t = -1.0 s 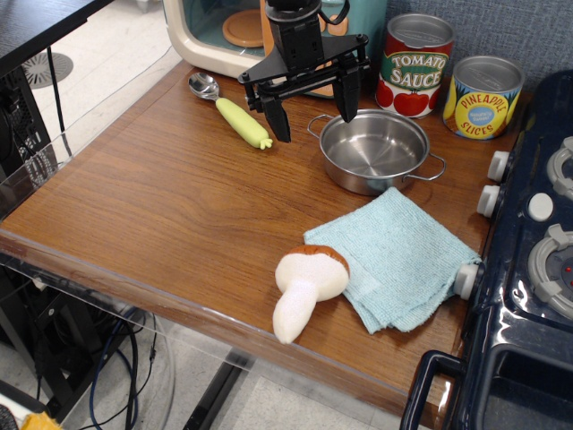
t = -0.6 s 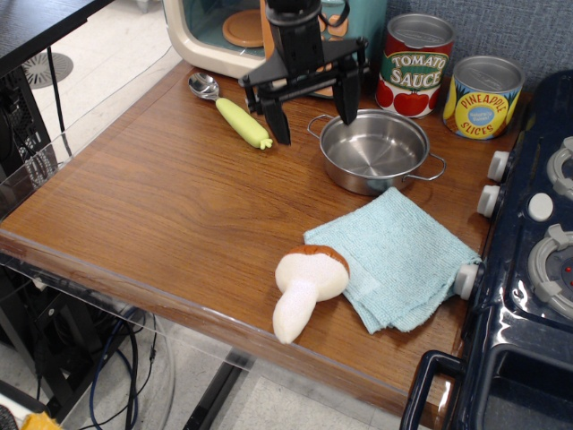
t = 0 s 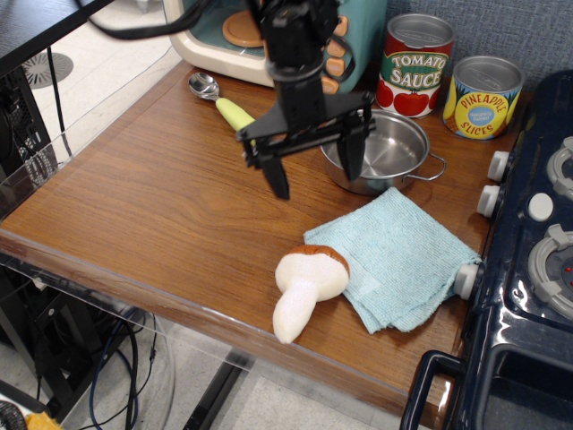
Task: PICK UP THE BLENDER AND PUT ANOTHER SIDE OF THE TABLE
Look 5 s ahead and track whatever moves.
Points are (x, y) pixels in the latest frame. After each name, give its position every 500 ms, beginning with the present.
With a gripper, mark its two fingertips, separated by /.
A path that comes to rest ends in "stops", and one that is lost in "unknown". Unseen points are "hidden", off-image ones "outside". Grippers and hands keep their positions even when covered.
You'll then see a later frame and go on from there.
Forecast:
plush mushroom toy: (307, 286) (308, 287) (312, 290) (313, 293) (265, 295) (199, 231) (154, 165) (146, 128) (147, 116) (154, 113) (164, 111)
black robot gripper: (283, 198)/(353, 179) (285, 251)/(361, 242) (285, 277)/(359, 274) (296, 287)/(351, 286) (249, 283)/(298, 279) (181, 225)/(225, 214) (137, 162)/(175, 150) (132, 126)/(165, 116) (130, 116)/(168, 107) (130, 113)/(180, 99) (131, 105)/(187, 88)

